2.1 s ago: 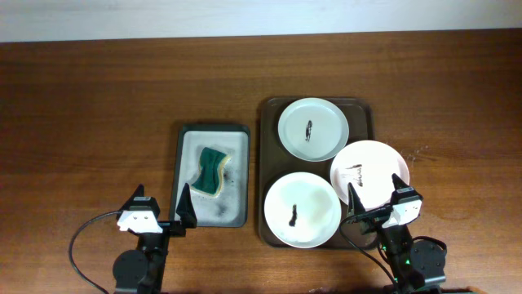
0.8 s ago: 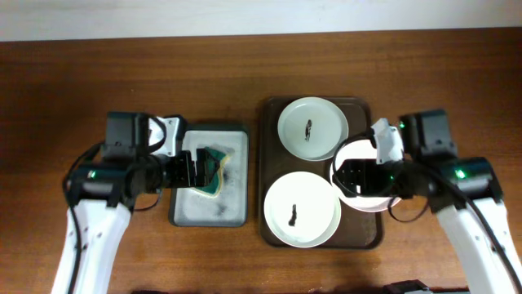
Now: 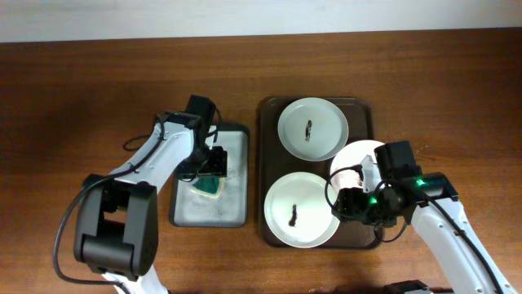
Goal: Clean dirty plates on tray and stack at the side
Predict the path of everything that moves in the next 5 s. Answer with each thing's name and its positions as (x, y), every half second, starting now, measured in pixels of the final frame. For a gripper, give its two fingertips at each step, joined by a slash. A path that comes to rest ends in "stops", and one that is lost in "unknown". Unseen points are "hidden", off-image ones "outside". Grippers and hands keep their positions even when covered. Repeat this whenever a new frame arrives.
green and yellow sponge: (210, 173) (210, 169) (223, 163) (262, 178) (293, 208) (293, 195) (234, 169) (196, 163) (199, 173) (201, 180) (201, 180)
white plate: (303, 210) (303, 210) (301, 208) (297, 203) (298, 202) (299, 197) (311, 191) (318, 182) (318, 170) (313, 162) (300, 163)
robot's left gripper: (198, 173)/(220, 172) (208, 181)/(208, 181) (214, 168)/(214, 168) (267, 181)/(267, 181) (299, 212)/(299, 212) (281, 189)/(281, 189) (242, 176)/(242, 176) (188, 175)/(188, 175) (190, 174)/(194, 173) (174, 178)/(212, 169) (174, 178)/(212, 169)
robot's right gripper: (332, 211)/(358, 214) (333, 210)/(356, 213) (331, 209)/(331, 209) (331, 208)/(331, 208) (331, 208)/(331, 208) (331, 207)/(331, 207) (338, 206)/(338, 206) (360, 166)/(361, 166) (361, 167)/(361, 167) (351, 173)/(351, 173) (330, 169)/(330, 169)

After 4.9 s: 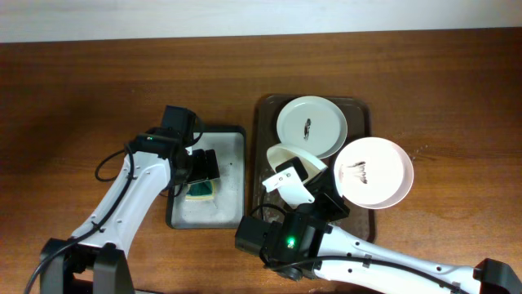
white plate: (299, 165) (306, 159) (371, 168) (454, 173) (460, 173) stops
pink plate: (374, 172) (374, 172) (374, 172) (374, 172) (374, 170) (375, 168) (370, 172) (355, 185) (341, 192) (329, 195) (325, 195)
robot's left gripper: (174, 178)/(212, 169) (174, 178)/(212, 169) (174, 178)/(212, 170) (174, 178)/(212, 170) (174, 178)/(212, 170) (174, 178)/(212, 170) (174, 178)/(212, 170) (174, 178)/(212, 170) (174, 178)/(212, 170) (174, 181)/(212, 172) (203, 183)/(203, 183)
robot's right gripper: (330, 170)/(330, 170) (337, 167)/(337, 167) (432, 154)/(433, 154) (473, 187)/(480, 199) (404, 165)/(421, 172) (384, 178)/(391, 179) (345, 180)/(356, 178) (321, 184)/(321, 184) (317, 179)/(321, 178) (292, 189)/(302, 184) (331, 182)/(347, 181)

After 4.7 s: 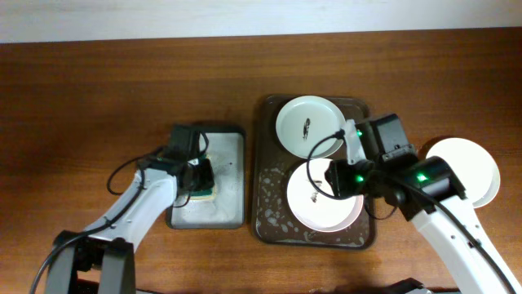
green and yellow sponge: (202, 180) (203, 186) (203, 189) (222, 178) (248, 167) (307, 176) (320, 176) (316, 170) (294, 177) (221, 186) (210, 187)
pink plate: (325, 195) (325, 195) (325, 195) (325, 195) (324, 195) (319, 190) (317, 185) (315, 185) (309, 189) (328, 179) (324, 170)
pale blue plate: (311, 127) (311, 127) (311, 127) (311, 127) (311, 126) (307, 121) (304, 115) stops
small soapy water tray: (207, 177) (209, 185) stops
robot's left gripper: (190, 177)/(207, 173) (191, 180)/(220, 176) (196, 170)/(205, 170) (204, 191)/(206, 190) (247, 168)/(247, 168) (323, 180)/(323, 180) (294, 170)/(294, 170) (336, 178)/(336, 178) (279, 174)/(279, 174) (213, 172)/(217, 172) (190, 170)/(229, 170)
robot's right gripper: (325, 174)/(341, 172) (333, 181)/(350, 182) (338, 183)/(354, 184) (343, 186)/(360, 188) (357, 189)/(367, 192) (349, 192)/(349, 192) (346, 194)/(346, 194) (348, 196)/(348, 197) (345, 195)/(345, 195) (374, 179)/(375, 179) (349, 169)/(349, 169)

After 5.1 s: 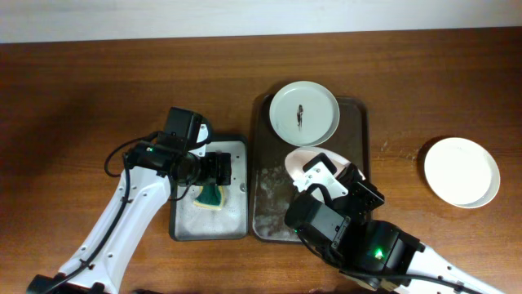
pink plate: (323, 169) (338, 161) (359, 161) (391, 165) (451, 170) (463, 171) stops
pale blue plate: (304, 114) (304, 114) (304, 114) (304, 114) (304, 114) (304, 114) (304, 114) (304, 114) (312, 129) (314, 166) (314, 181)
robot's left gripper: (191, 170)/(229, 170) (191, 170)/(229, 170) (191, 170)/(229, 170) (191, 170)/(229, 170) (191, 170)/(229, 170) (191, 170)/(229, 170) (190, 170)/(229, 170) (185, 169)/(224, 172) (188, 171)/(227, 173) (189, 167)/(228, 169) (211, 169)/(212, 169)
robot's right gripper: (352, 166)/(352, 166) (369, 158)/(369, 157) (372, 162)/(372, 162) (456, 175)/(456, 175) (459, 157)/(473, 175) (345, 158)/(364, 156) (347, 161)/(362, 159) (331, 119)/(346, 120) (348, 131)/(348, 131) (345, 186)/(358, 190) (353, 179)/(364, 180)

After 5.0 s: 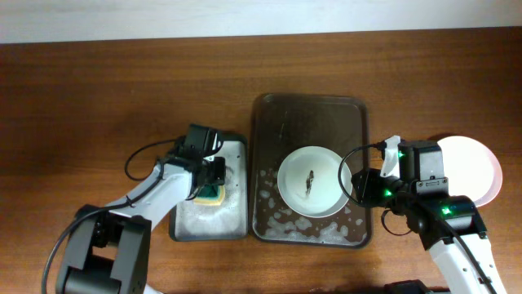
green and yellow sponge: (210, 185) (211, 192) (266, 166) (305, 174) (282, 176) (227, 180) (205, 187) stops
pale blue plate: (314, 181) (314, 181) (314, 181) (314, 181) (313, 183) (320, 184) (322, 173) (322, 164) (327, 164) (331, 157) (334, 149)
robot's left gripper: (211, 169)/(212, 169) (210, 190)/(213, 190) (231, 161)/(231, 161) (319, 182)/(319, 182) (274, 178)/(274, 178) (216, 155)/(216, 155) (193, 167)/(231, 170) stops
robot's right gripper: (353, 179)/(364, 180) (352, 179)/(364, 181) (348, 183)/(362, 186) (348, 187)/(349, 187) (341, 191)/(342, 191) (365, 177)/(365, 177) (357, 164)/(357, 164) (350, 166)/(350, 166) (353, 164)/(353, 164) (362, 151)/(362, 151) (363, 152)/(363, 152)

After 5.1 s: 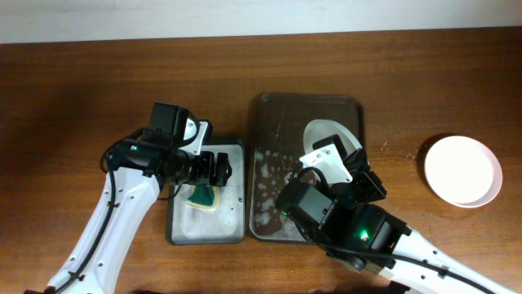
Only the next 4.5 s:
pale blue plate: (334, 149) (425, 136) (463, 171) stops
robot's left gripper: (192, 168)/(230, 171) (193, 168)/(231, 171) (193, 168)/(231, 171) (193, 168)/(231, 171) (193, 168)/(231, 171) (193, 168)/(231, 171) (155, 179)/(199, 188) (153, 183)/(196, 189) stops
robot's right gripper: (362, 152)/(362, 152) (457, 156)/(457, 156) (464, 136)/(474, 152) (323, 185)/(358, 161) (345, 190)/(385, 180) (344, 186)/(384, 176) stops

